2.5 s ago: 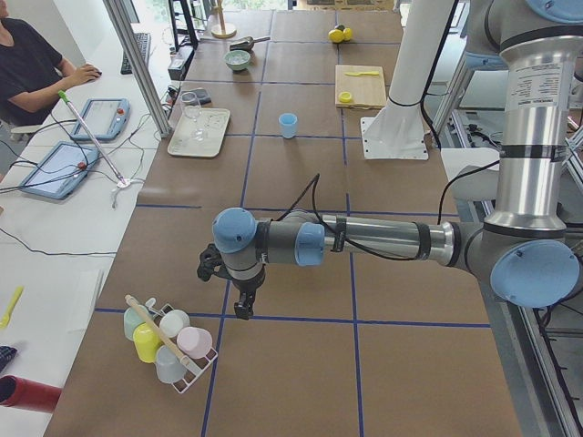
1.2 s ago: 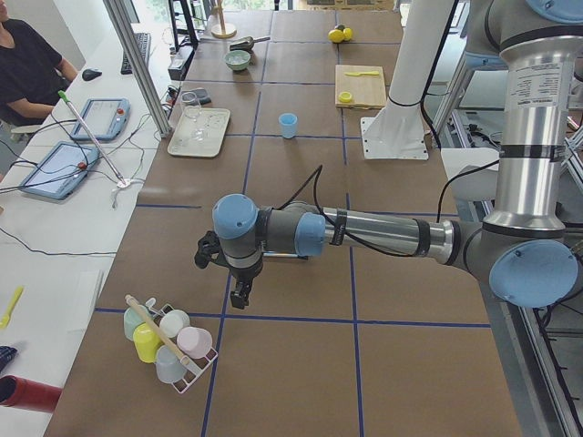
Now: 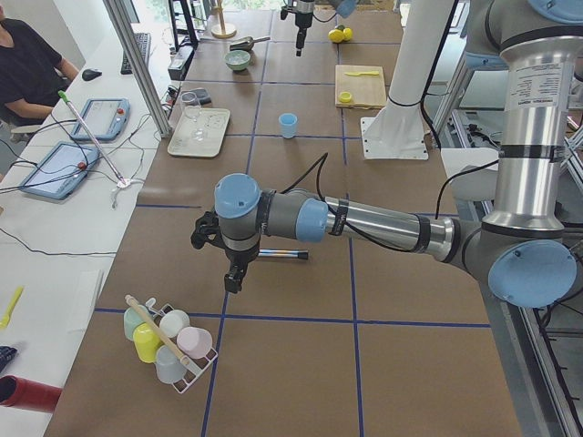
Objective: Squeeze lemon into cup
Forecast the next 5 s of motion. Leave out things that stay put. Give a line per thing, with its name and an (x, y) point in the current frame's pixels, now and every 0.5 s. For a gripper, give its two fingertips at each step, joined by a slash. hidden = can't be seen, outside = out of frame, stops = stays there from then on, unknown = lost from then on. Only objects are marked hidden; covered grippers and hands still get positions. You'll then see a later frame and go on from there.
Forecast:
robot's left gripper: (238, 288)/(252, 258) (232, 279)/(247, 250) (229, 276)/(244, 248) stops
robot's right gripper: (298, 57)/(301, 49) (325, 79)/(328, 71) (344, 93)/(345, 84) (344, 101)/(345, 92) (344, 101)/(345, 91) (345, 102)/(346, 92) (347, 103)/(347, 93) (346, 103)/(347, 95) (346, 101)/(346, 95) stops

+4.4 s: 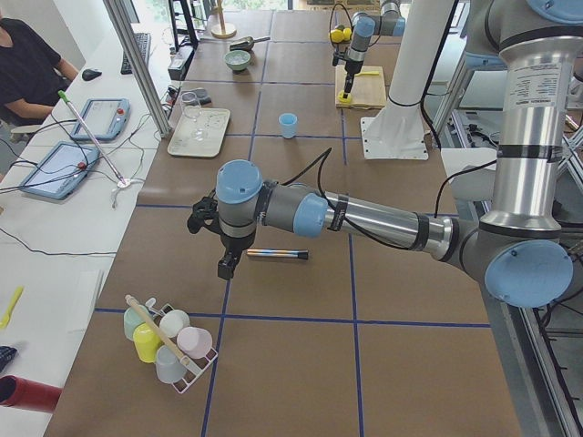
yellow lemon slice: (343, 94) (341, 91) (338, 88) (326, 92) (307, 102) (287, 113) (286, 115) (285, 117) hidden hidden hidden
robot's left gripper: (230, 275)/(245, 246) (229, 274)/(244, 245) (228, 273)/(244, 244) (228, 271)/(244, 243) (228, 272)/(244, 243) (229, 274)/(244, 245) (229, 274)/(244, 246) (229, 274)/(244, 245) (229, 274)/(244, 245) (228, 272)/(243, 244) (224, 256)/(238, 229)
robot's right gripper: (345, 99)/(346, 94) (344, 97)/(345, 92) (343, 92)/(344, 87) (329, 93)/(331, 87) (306, 103)/(309, 97) (289, 117)/(291, 111) (284, 123)/(287, 116) (286, 122)/(289, 115) (286, 122)/(290, 114) (282, 115)/(287, 105) (272, 93)/(275, 81)

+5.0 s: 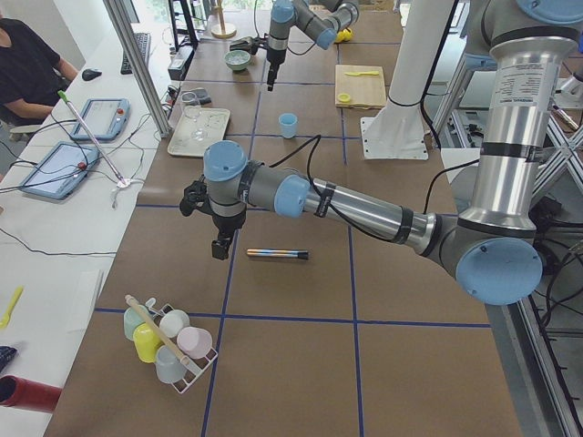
robot's left gripper: (224, 257)/(238, 229) (231, 240)/(242, 215) (238, 230)/(248, 206) (249, 236)/(258, 213) (254, 252)/(260, 229) (258, 260)/(263, 237) (264, 260)/(269, 239) (266, 263)/(270, 242) (266, 265)/(271, 245) (268, 263)/(271, 249) (268, 258)/(269, 251)
robot's right gripper: (272, 93)/(275, 82) (264, 61)/(265, 51) (266, 27)/(264, 19) (270, 19)/(269, 11) (271, 12)/(269, 4) (274, 9)/(272, 1) stops

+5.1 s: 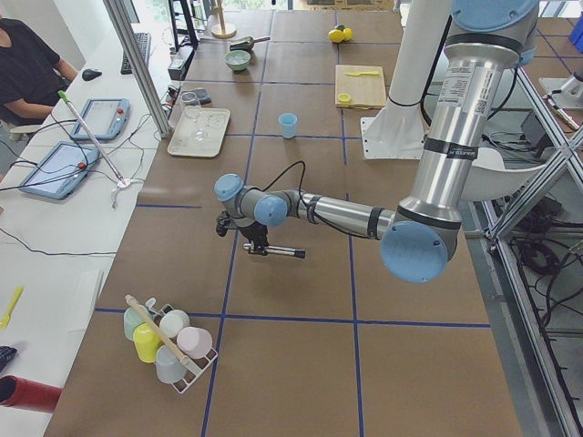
steel muddler with black tip: (274, 250) (251, 215) (228, 179) (226, 139) (238, 113) (254, 95) (267, 84) (276, 84) (285, 83) stops
robot's left gripper: (266, 255)/(268, 248) (246, 228)/(249, 222) (216, 178)/(220, 173) (212, 135)/(217, 131) (231, 105)/(235, 101) (252, 95)/(255, 90) (259, 78)/(263, 73) (273, 73)/(276, 68) (283, 80)/(285, 76) stops
robot's right gripper: (275, 6)/outside (276, 6)/outside (285, 7)/outside (289, 2)/outside stops

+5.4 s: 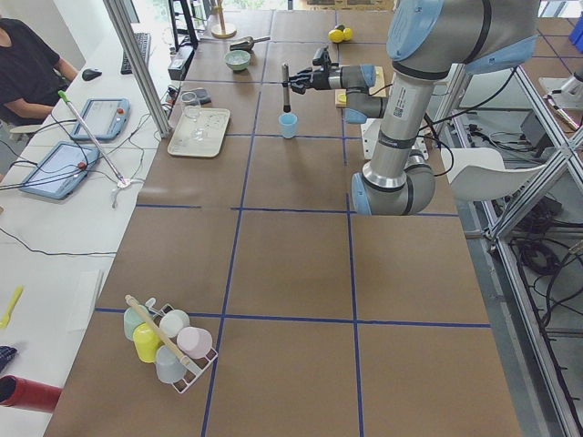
steel muddler with black tip: (286, 88) (285, 92) (284, 96) (285, 99) (285, 102) (285, 106) (285, 107) (284, 100) (281, 87) (276, 80) (272, 88)
robot's left gripper: (282, 84)/(285, 80) (282, 87)/(284, 84) (281, 90)/(283, 87) (280, 93)/(282, 89) (281, 97)/(283, 93) (281, 102)/(283, 99) (281, 104)/(283, 100) (280, 96)/(283, 93) (279, 80)/(282, 77) (269, 72)/(273, 68) (259, 86)/(264, 83)

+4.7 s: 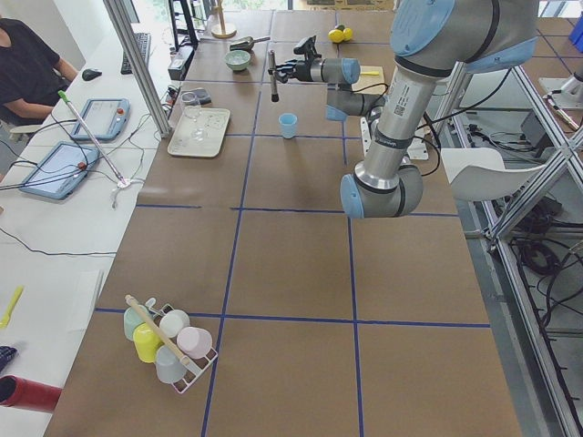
steel muddler with black tip: (273, 76) (271, 96) (277, 118) (287, 140) (285, 171) (282, 200) (282, 220) (281, 231) (280, 236) stops
robot's left gripper: (262, 75)/(266, 72) (263, 95)/(268, 92) (269, 112)/(274, 109) (279, 140)/(283, 136) (279, 173)/(282, 169) (273, 206)/(275, 201) (274, 227)/(275, 223) (272, 238)/(273, 233) (271, 239)/(273, 234) (265, 241)/(270, 225) (239, 233)/(245, 214)

